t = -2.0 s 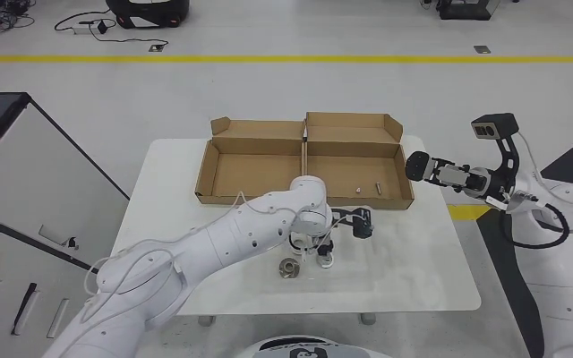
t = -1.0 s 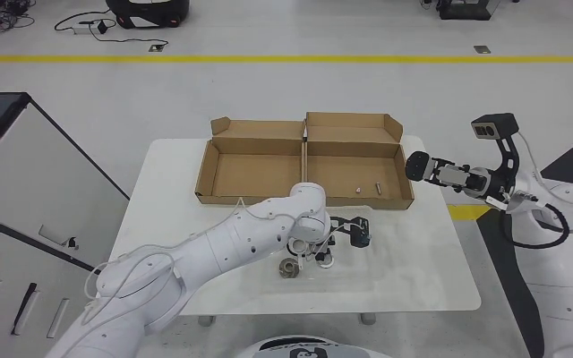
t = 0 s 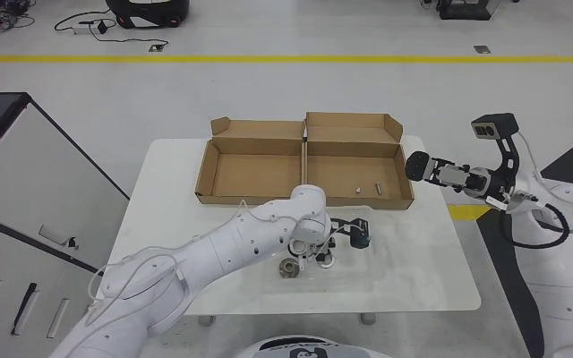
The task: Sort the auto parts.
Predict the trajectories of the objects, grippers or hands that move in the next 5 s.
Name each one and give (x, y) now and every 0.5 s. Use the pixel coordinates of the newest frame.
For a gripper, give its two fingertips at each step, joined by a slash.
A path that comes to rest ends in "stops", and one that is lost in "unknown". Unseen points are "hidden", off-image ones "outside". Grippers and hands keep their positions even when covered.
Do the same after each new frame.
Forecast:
white ring: (325, 260) (325, 260) (327, 259) (329, 253) (331, 235) (316, 217) (298, 198) (260, 185) (192, 183) (177, 184) (141, 188)
robot's left gripper: (325, 244)/(324, 260) (325, 244)/(324, 261) (324, 247)/(324, 259) (331, 245)/(331, 246) (335, 228)/(335, 229) (327, 188)/(327, 189) (310, 181)/(310, 182) (271, 167)/(271, 168) (191, 158)/(191, 159) (180, 163)/(181, 165) (124, 161)/(124, 163)

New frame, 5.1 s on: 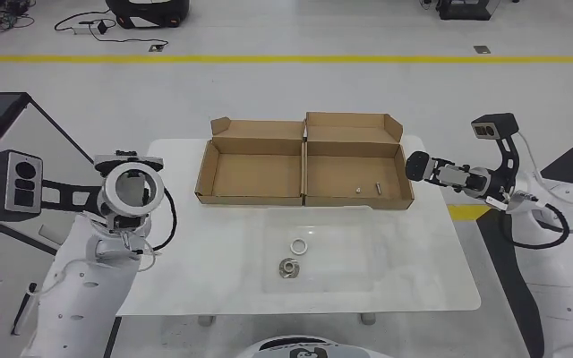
white ring: (133, 189) (177, 205) (100, 186) (174, 200) (141, 193) (121, 188) (165, 178) (251, 149) (294, 122) (298, 138) (298, 153)
robot's left gripper: (135, 163)/(135, 166) (180, 181)/(180, 183) (104, 158)/(104, 160) (178, 176)/(178, 178) (131, 163)/(131, 166) (125, 160)/(125, 163) (131, 157)/(130, 160) (267, 145)/(267, 147) (305, 96)/(305, 97) (311, 120)/(311, 121) (298, 147)/(298, 148)

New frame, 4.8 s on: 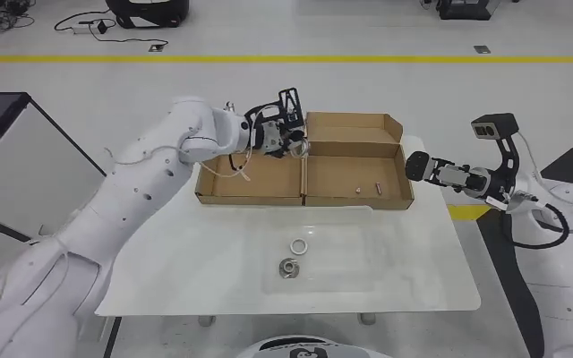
white ring: (300, 148) (296, 160) (299, 161) (287, 167) (283, 172) (285, 177) (284, 179) (281, 180) (278, 181) hidden hidden
robot's left gripper: (301, 140)/(301, 141) (297, 154)/(297, 155) (298, 154)/(298, 155) (285, 158)/(285, 158) (280, 165)/(280, 165) (281, 171)/(282, 172) (281, 172)/(281, 173) (279, 175)/(279, 175) (276, 177)/(276, 177) (272, 161)/(278, 186) (264, 139)/(276, 180)

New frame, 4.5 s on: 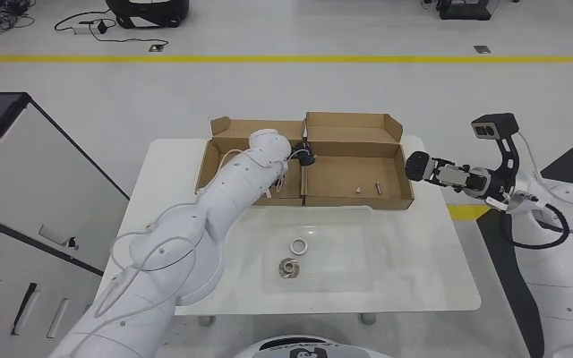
robot's left gripper: (272, 161)/(278, 186) (264, 139)/(276, 180) (279, 132)/(286, 176) (280, 151)/(289, 203) (280, 164)/(288, 219) (289, 186)/(298, 240) (293, 193)/(303, 247) (304, 208)/(307, 264) (312, 215)/(311, 266) (312, 229)/(310, 253) (305, 228)/(303, 252)

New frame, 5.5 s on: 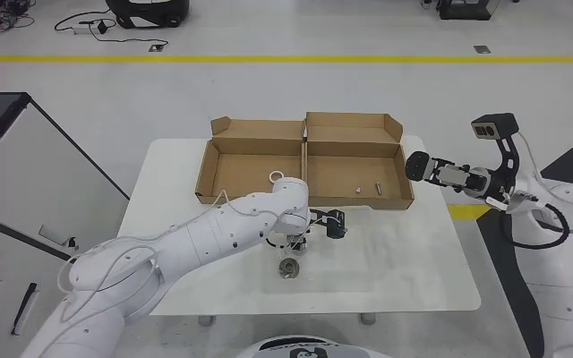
white ring: (299, 246) (299, 246) (299, 247) (299, 247) (300, 245) (298, 237) (292, 221) (286, 205) (275, 187) (253, 177) (249, 176)
robot's left gripper: (299, 228)/(298, 249) (300, 233)/(298, 250) (299, 233)/(298, 249) (299, 232)/(298, 247) (298, 241)/(298, 242) (304, 231)/(304, 232) (314, 213)/(314, 214) (293, 197)/(293, 198) (282, 176)/(282, 177) (258, 156)/(258, 158) (259, 157)/(259, 159)

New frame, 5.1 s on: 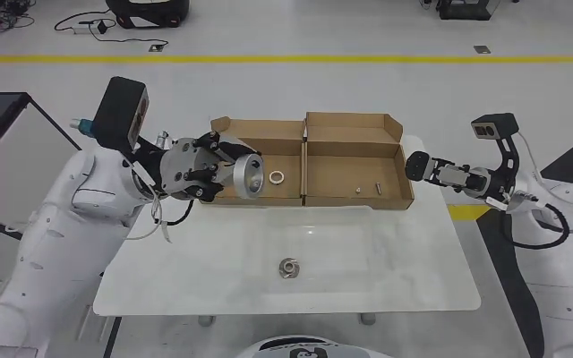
white ring: (249, 176) (232, 176) (216, 176) (194, 170) (190, 170) (158, 168) (145, 165) (157, 164) (146, 162) (177, 156) (267, 142)
robot's left gripper: (259, 157)/(259, 159) (259, 157)/(259, 159) (252, 159)/(252, 161) (181, 132)/(180, 134) (234, 157)/(234, 158) (157, 137)/(155, 140) (231, 158)/(230, 160) (163, 135)/(162, 137) (165, 137)/(164, 139) (189, 122)/(188, 124) (289, 122)/(289, 123)

